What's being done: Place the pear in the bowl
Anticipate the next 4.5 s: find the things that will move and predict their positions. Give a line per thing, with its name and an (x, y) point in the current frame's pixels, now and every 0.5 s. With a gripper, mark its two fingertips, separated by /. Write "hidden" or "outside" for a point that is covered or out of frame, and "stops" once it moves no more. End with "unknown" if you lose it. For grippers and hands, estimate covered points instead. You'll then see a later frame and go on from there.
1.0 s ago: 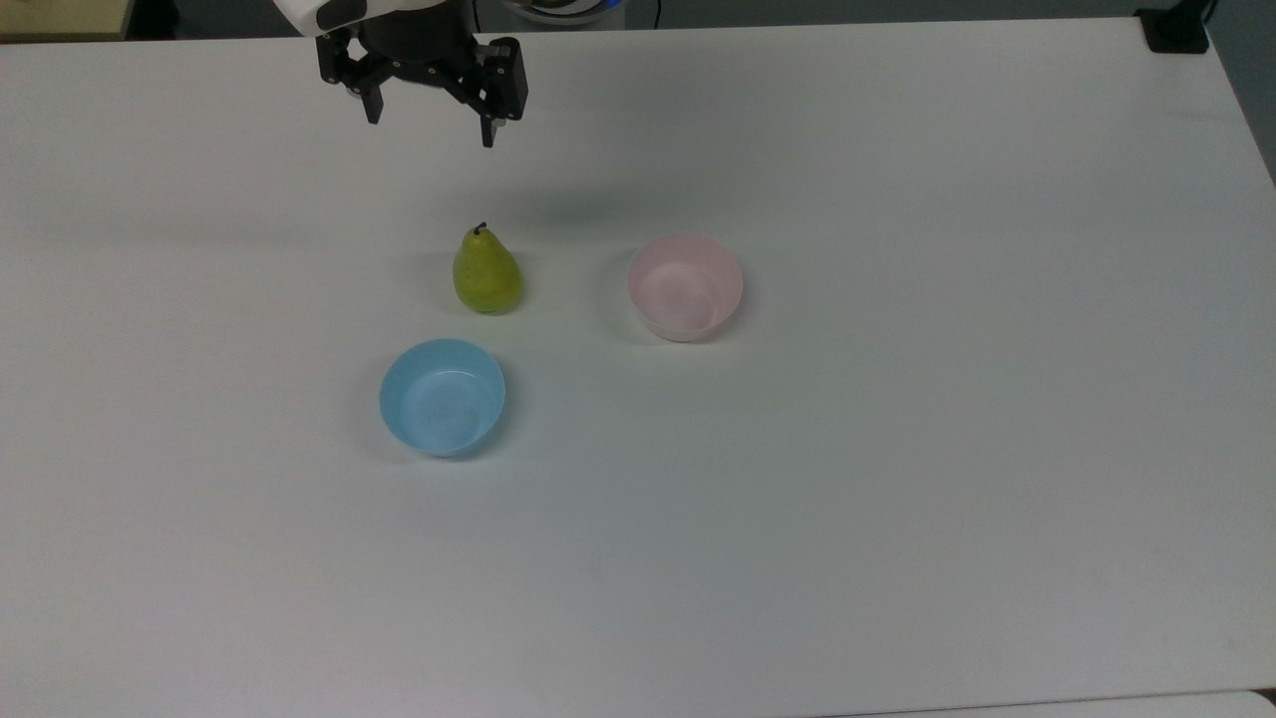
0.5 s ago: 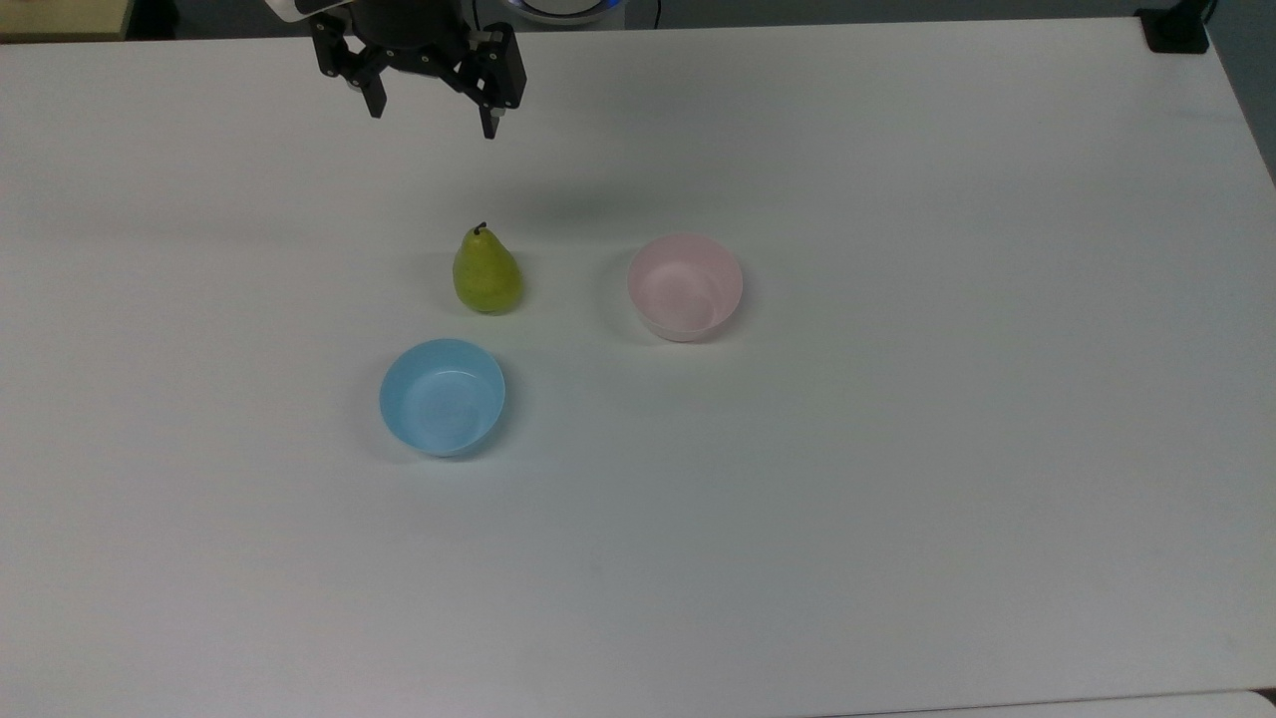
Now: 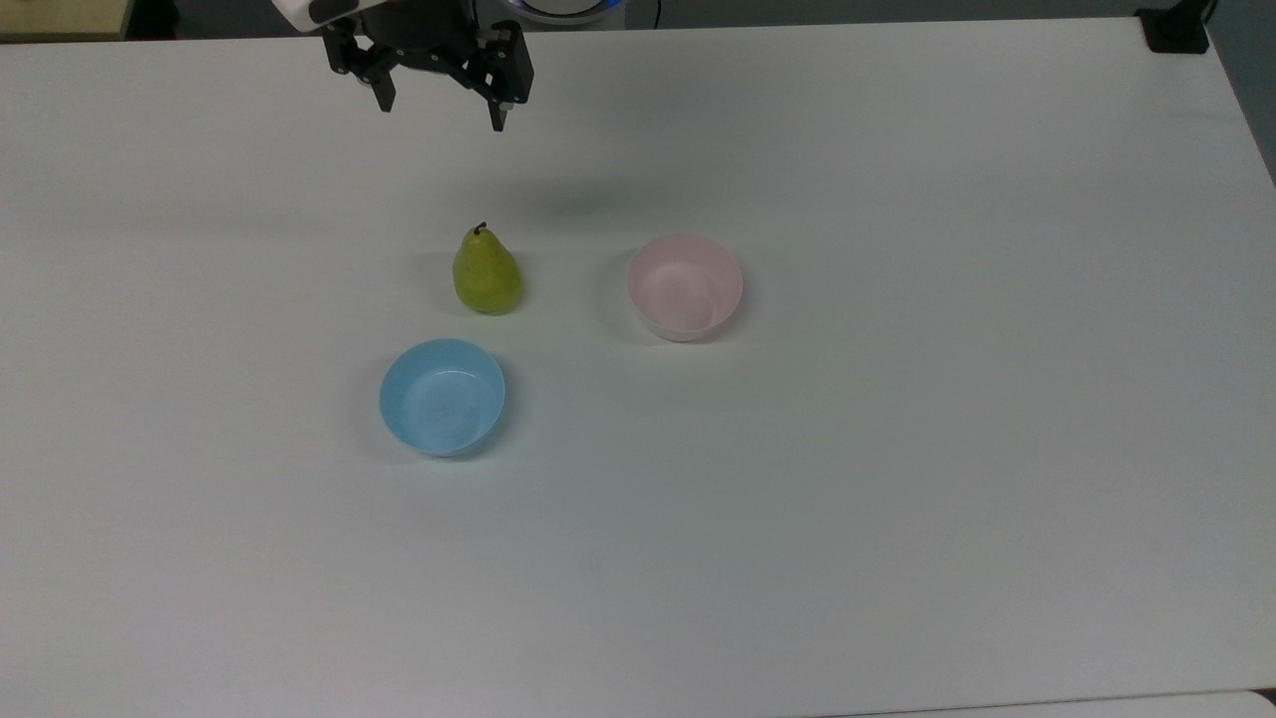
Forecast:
green pear: (486, 273) (486, 273) (486, 273) (497, 275) (497, 274) (528, 258) (628, 255) (691, 274) (687, 291) (686, 295)
gripper: (396, 103)/(497, 123) (419, 160)/(513, 171) (442, 235)/(528, 242) (462, 260)/(543, 263) (467, 271)/(531, 273) (459, 249)/(531, 252) (616, 253)/(686, 251) (655, 278)/(722, 275) (647, 280)/(730, 275) (589, 227)/(683, 230)

